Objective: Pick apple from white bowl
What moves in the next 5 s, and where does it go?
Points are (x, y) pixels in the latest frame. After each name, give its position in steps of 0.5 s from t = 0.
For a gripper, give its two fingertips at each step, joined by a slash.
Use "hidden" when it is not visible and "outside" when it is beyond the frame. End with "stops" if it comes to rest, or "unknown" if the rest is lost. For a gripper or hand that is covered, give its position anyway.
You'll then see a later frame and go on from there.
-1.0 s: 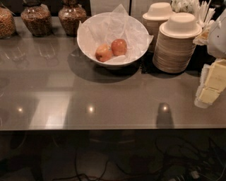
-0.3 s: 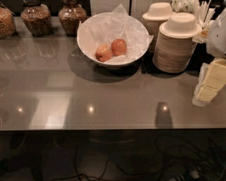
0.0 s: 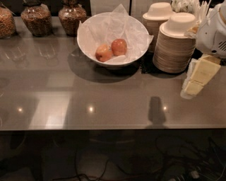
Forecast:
robot gripper: (185, 97)/(185, 35) (167, 81)/(173, 24) (151, 66)/(164, 16) (142, 58)/(159, 12) (137, 57)/(153, 11) (130, 56)/(142, 9) (122, 54)/(132, 6) (116, 51)/(123, 8) (112, 46)/(117, 21) (114, 52)/(117, 28) (115, 55)/(116, 33)

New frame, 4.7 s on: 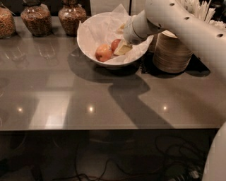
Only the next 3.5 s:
red apple: (119, 47) (119, 47) (119, 47) (119, 47) (119, 47) (120, 47) (121, 46) (123, 40)
white paper liner: (115, 36) (115, 36) (115, 37) (115, 37) (114, 37) (115, 38) (117, 40) (122, 40)
robot gripper: (115, 53)/(117, 31) (115, 56)/(116, 34) (115, 57)/(116, 35) (116, 57)/(116, 35) (118, 56)/(117, 37) (121, 55)/(118, 39) (122, 53)/(119, 37) (125, 44)/(122, 31)

